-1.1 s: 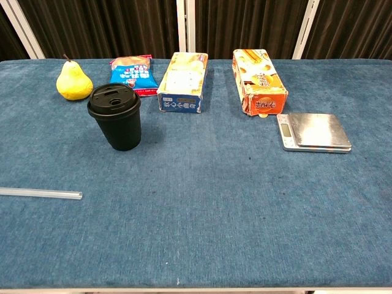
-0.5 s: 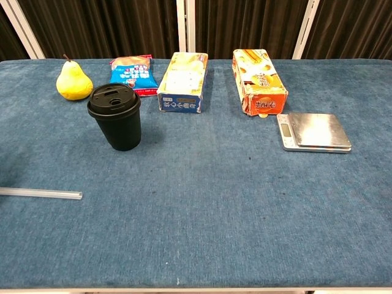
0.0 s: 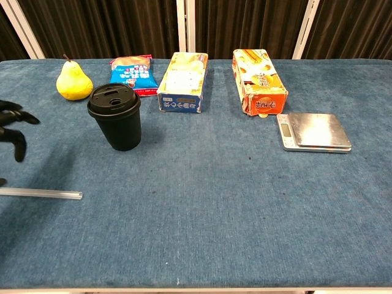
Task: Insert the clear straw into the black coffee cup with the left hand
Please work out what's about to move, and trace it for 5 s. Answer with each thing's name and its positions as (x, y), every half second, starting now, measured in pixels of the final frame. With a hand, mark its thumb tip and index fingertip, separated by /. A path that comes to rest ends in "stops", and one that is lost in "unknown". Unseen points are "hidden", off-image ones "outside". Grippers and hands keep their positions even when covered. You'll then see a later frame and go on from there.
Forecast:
clear plastic straw: (28, 192) (28, 192) (26, 189) (23, 182) (41, 116) (78, 35) (102, 33) (104, 44) (110, 63) (116, 93) (118, 101)
left robot hand: (4, 181)/(20, 159) (31, 198)/(42, 182) (39, 197)/(47, 183) (39, 187)/(42, 175) (48, 111)/(51, 102) (70, 22)/(73, 17) (97, 8)/(98, 0) (102, 19)/(98, 10) (110, 42)/(103, 32) (107, 50)/(111, 32) outside

